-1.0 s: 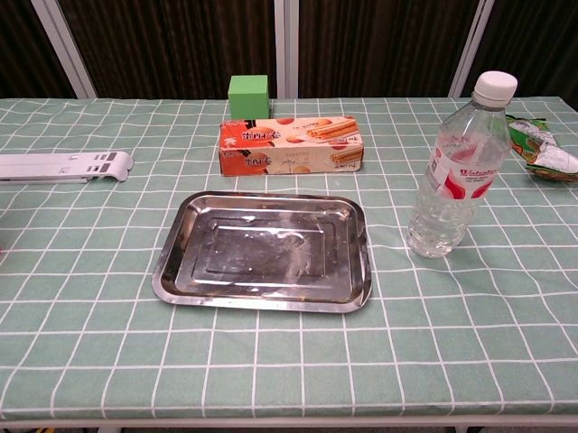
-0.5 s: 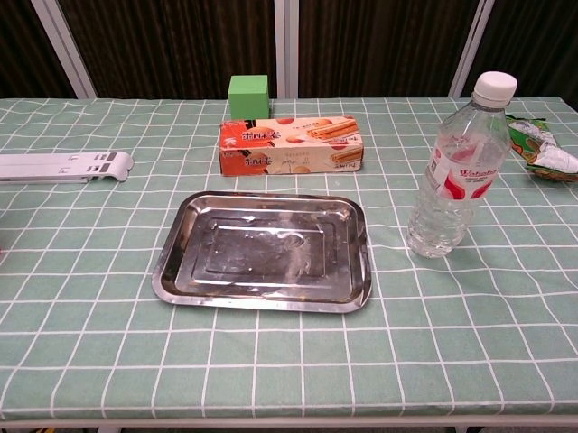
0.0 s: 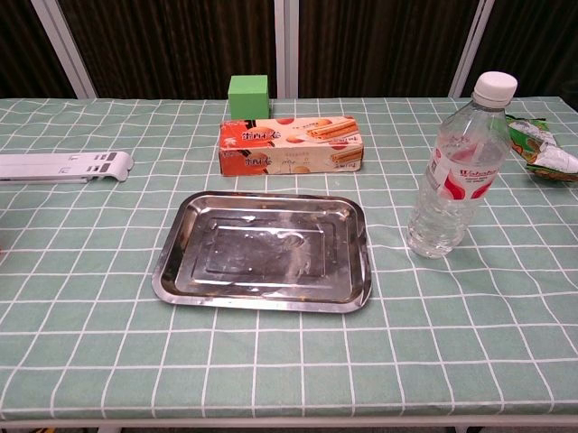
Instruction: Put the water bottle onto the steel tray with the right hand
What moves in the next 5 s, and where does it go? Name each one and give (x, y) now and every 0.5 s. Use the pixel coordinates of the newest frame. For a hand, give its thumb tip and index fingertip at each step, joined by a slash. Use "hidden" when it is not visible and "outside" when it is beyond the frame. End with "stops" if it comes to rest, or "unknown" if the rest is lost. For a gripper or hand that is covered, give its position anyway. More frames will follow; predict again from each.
clear plastic water bottle: (459, 172) (458, 172) (455, 169) (449, 138) (444, 61) (425, 28) (401, 75) (438, 92) (432, 105) (353, 129) (296, 162)
right robot hand: outside (469, 195)/(458, 115) (420, 192)/(408, 127) (409, 160)/(411, 130) (398, 76)/(402, 51) (387, 28)/(392, 12) (357, 92)/(362, 69) (390, 115)/(395, 89) (385, 124)/(389, 99) (307, 152)/(314, 126) (252, 181)/(262, 154)

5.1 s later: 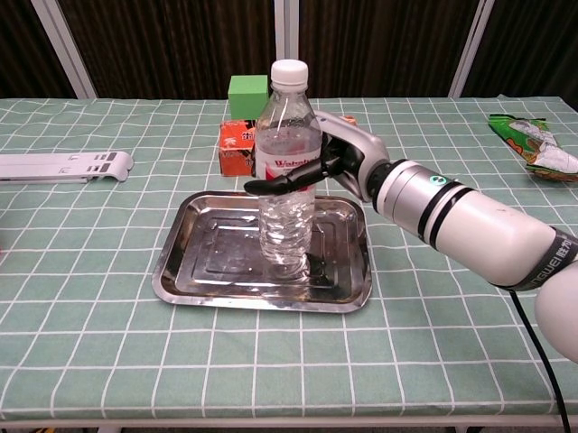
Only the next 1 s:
right robot hand: (244, 187)/(254, 160) (247, 218)/(237, 167) (350, 223)/(310, 132)

